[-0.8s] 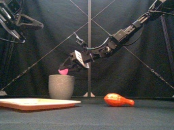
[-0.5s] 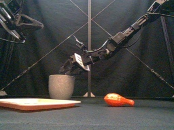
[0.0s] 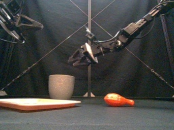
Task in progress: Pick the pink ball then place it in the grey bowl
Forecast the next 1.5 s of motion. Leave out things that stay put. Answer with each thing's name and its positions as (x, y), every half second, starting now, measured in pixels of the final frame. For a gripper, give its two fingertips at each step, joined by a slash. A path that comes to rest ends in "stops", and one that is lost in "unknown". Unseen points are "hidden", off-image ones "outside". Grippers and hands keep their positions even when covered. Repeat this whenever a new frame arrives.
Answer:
right gripper: (68, 61)/(73, 65) (100, 41)/(100, 48) (119, 32)/(116, 40) (131, 29)/(127, 38)

